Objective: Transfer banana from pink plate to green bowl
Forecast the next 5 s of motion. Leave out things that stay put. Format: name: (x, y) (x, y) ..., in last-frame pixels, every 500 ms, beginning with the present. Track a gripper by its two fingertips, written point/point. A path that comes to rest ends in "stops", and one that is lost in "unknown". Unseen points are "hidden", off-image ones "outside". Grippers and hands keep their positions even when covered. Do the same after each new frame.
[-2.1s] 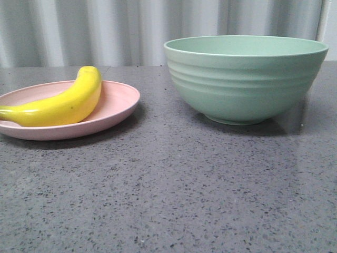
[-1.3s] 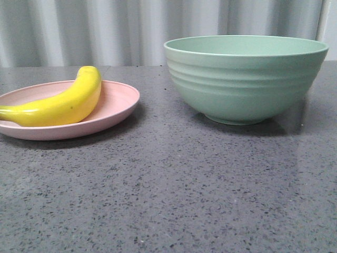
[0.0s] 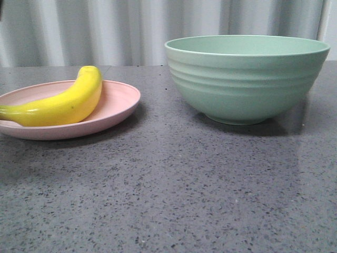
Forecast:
yellow banana: (60, 103) (60, 103) (60, 103) (63, 89) (66, 71) (69, 53) (103, 54) (107, 53) (111, 50) (160, 23) (215, 27)
left gripper: outside (55, 72)/(3, 66) (64, 96)/(13, 86) (73, 92)/(26, 78) (84, 80)/(39, 64) (94, 69)/(53, 50) (136, 74)/(91, 53) (141, 73)/(95, 52) (146, 68)/(100, 48) (136, 34)/(105, 22) outside
right gripper: outside outside outside outside outside outside (254, 5)/(250, 0) (203, 19)/(189, 5) (185, 24)/(151, 3) outside outside

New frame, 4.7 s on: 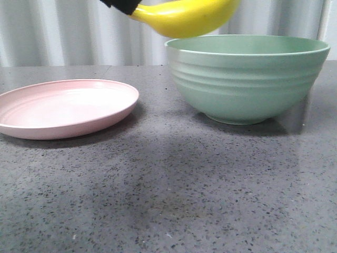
yellow banana: (194, 8) (229, 39) (242, 59) (241, 64) stops

